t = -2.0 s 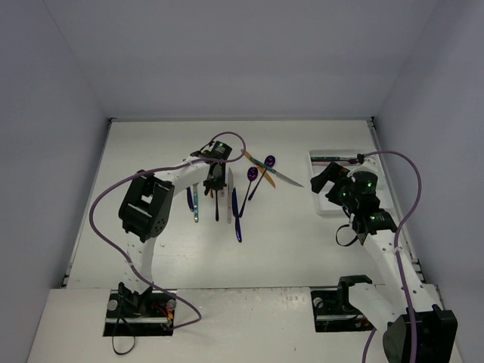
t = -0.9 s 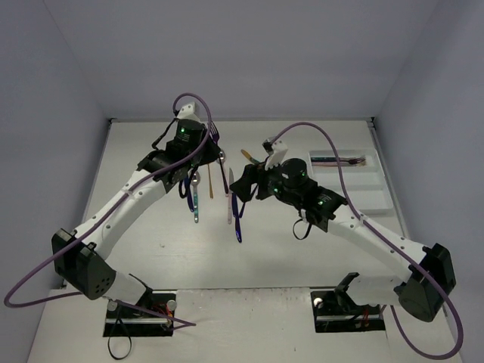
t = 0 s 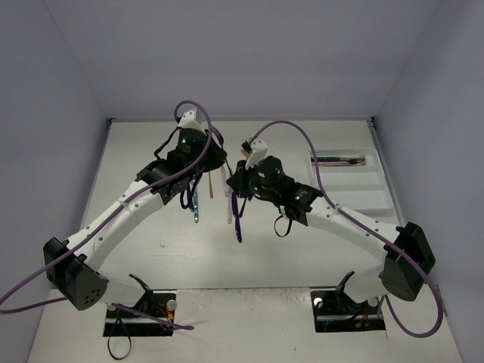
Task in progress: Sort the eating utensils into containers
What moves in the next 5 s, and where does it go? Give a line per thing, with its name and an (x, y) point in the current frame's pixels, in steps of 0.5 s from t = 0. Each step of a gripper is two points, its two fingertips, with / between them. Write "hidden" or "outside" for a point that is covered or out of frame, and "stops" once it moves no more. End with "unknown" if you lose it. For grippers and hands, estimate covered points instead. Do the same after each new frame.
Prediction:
purple fork: (225, 157) (234, 154) (324, 138) (340, 151) (341, 157) stops
purple spoon: (248, 190) (248, 190) (248, 190) (248, 190) (248, 190) (248, 190) (248, 190) (248, 190) (248, 190) (246, 189) (260, 184)
robot's left gripper: (225, 154)/(225, 154) (203, 159)/(227, 154) (135, 169)/(164, 162) (130, 179)/(160, 174) (130, 178)/(159, 173) (131, 178)/(160, 173) (132, 178)/(161, 173) stops
robot's right gripper: (229, 181)/(229, 181) (236, 175)/(236, 175) (314, 153)/(314, 153) (329, 163)/(329, 163) (328, 161)/(328, 161) (324, 156)/(325, 162) (316, 134)/(322, 151) (263, 160)/(281, 164) (247, 185)/(254, 184) (248, 183)/(249, 183) (240, 170)/(240, 170)

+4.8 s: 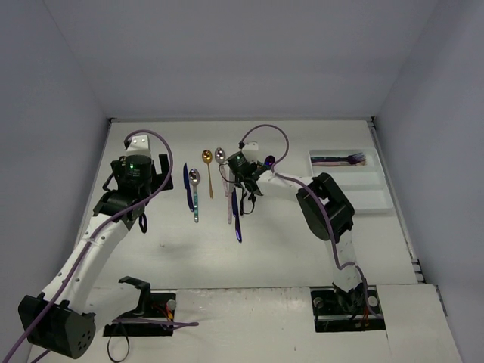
purple spoon: (244, 188) (291, 176) (336, 186) (350, 197) stops
purple spoon: (262, 175) (262, 175) (262, 175) (262, 175) (262, 175) (262, 175) (262, 175) (262, 175) (260, 180) (249, 182) (263, 175)
gold knife: (259, 168) (259, 168) (259, 168) (259, 168) (259, 168) (259, 168) (259, 168) (258, 168) hidden (247, 169) (247, 169)
green-handled knife: (276, 172) (276, 172) (276, 172) (276, 172) (276, 172) (276, 172) hidden hidden hidden hidden (273, 185)
robot's right gripper: (244, 180)/(244, 180) (269, 155)/(269, 155) (355, 185)/(355, 185) (357, 195)/(358, 197) (322, 163)/(332, 171) (261, 173)/(271, 175) (258, 176)/(264, 178) (262, 175)/(262, 175) (263, 183)/(263, 183) (240, 187)/(240, 187) (250, 175)/(250, 175)

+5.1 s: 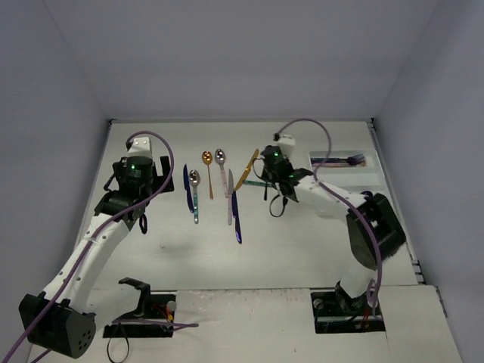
purple spoon: (268, 172) (335, 188) (351, 197) stops
pink-handled spoon: (222, 170) (222, 170) (222, 170) (222, 170) (222, 170) (222, 170) (225, 166) (257, 145) (318, 173) (352, 193) (348, 199)
robot's right gripper: (269, 170)/(269, 170) (347, 187)/(347, 187) (354, 196)/(355, 199) (312, 159)/(324, 167) (237, 164)/(246, 162) (220, 177)/(225, 174) (221, 170)/(221, 170) (267, 151)/(268, 151) (352, 182)/(352, 183) (348, 192)/(350, 196) (303, 159)/(311, 163)

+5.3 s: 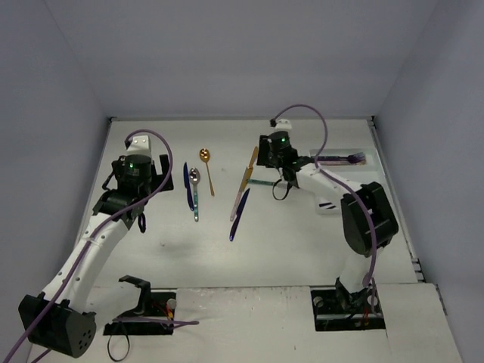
gold spoon: (207, 170) (207, 170) (203, 166) (210, 171) (227, 187) (232, 193) (231, 193) (228, 192) (266, 189) (318, 186) (348, 192)
robot's right gripper: (260, 157)/(270, 157) (214, 172)/(224, 168) (206, 173)/(214, 170) (212, 175)/(219, 172) (234, 197)/(241, 194) (227, 177)/(234, 175) (234, 184)/(238, 183) (232, 185)/(232, 185) (220, 171)/(220, 171) (326, 164)/(326, 164) (361, 184)/(361, 184)

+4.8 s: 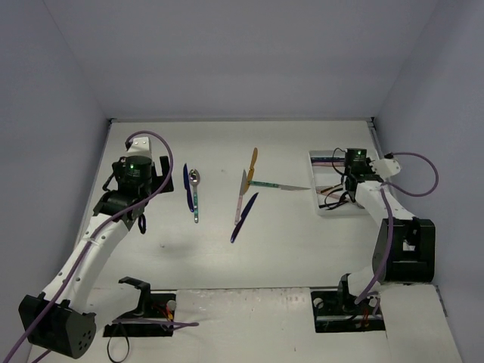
gold spoon: (346, 184) (351, 200) stops
green-handled spoon: (195, 194) (195, 194) (195, 194) (195, 194) (195, 194) (194, 192) (194, 191) (194, 191) (194, 191) (198, 189) (226, 177)
robot's right gripper: (357, 178)/(357, 178) (358, 186)/(360, 191) (301, 158)/(309, 162) (224, 185)/(233, 184) (199, 194)/(207, 192) (195, 193)/(203, 191) (213, 191)/(220, 189) (220, 191)/(232, 187) (188, 189)/(202, 184) (197, 192)/(206, 189) (223, 182)/(225, 182)

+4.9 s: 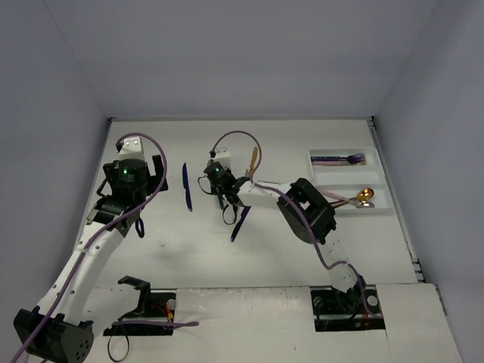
green-handled spoon: (218, 181) (281, 152) (326, 162) (341, 175) (342, 178) (341, 177) (341, 177) (341, 176) (341, 175) (342, 167) (349, 178)
robot's right gripper: (218, 184)/(219, 184) (277, 148)/(278, 148) (351, 182)/(351, 183) (347, 183)/(350, 190) (339, 166)/(347, 175) (339, 167)/(346, 172) (340, 174)/(344, 180) (338, 173)/(340, 180) (338, 176)/(338, 177) (341, 171)/(341, 172) (350, 186)/(350, 187)

